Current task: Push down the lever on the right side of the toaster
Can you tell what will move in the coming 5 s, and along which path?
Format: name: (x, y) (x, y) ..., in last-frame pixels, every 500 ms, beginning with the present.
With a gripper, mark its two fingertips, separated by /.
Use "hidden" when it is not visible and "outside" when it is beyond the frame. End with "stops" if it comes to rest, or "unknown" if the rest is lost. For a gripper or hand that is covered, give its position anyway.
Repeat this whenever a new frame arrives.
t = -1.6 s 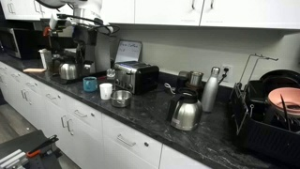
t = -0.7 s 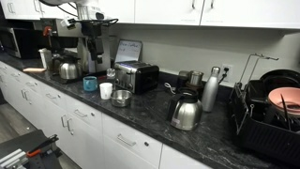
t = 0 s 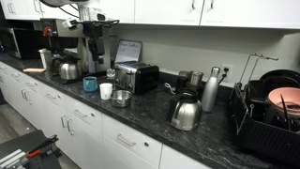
gripper: (102, 63)/(96, 61) (106, 61)/(99, 58) (118, 66)/(110, 63) (119, 65)/(111, 63) (119, 65)/(111, 63) (126, 68)/(118, 65) (132, 66)/(124, 65) (132, 68)/(128, 68) (129, 69)/(129, 69) stops

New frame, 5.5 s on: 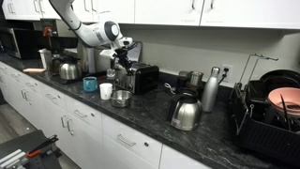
black toaster lever: (129, 74) (129, 76) (130, 78) (130, 80) (130, 81) stops
gripper: (129, 73)/(129, 73) (129, 73)/(129, 73) (129, 76)/(129, 76) (129, 77)/(129, 77) (129, 80)/(129, 80) (129, 80)/(129, 80) (128, 81)/(128, 81) (128, 81)/(128, 81) (129, 81)/(129, 81) (129, 80)/(129, 80) (131, 77)/(130, 77)

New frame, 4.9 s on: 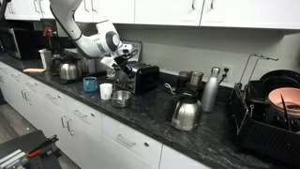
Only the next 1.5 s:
gripper: (130, 78)/(130, 78) (132, 70)/(132, 70) (132, 69)/(131, 68) (129, 68)/(126, 65)

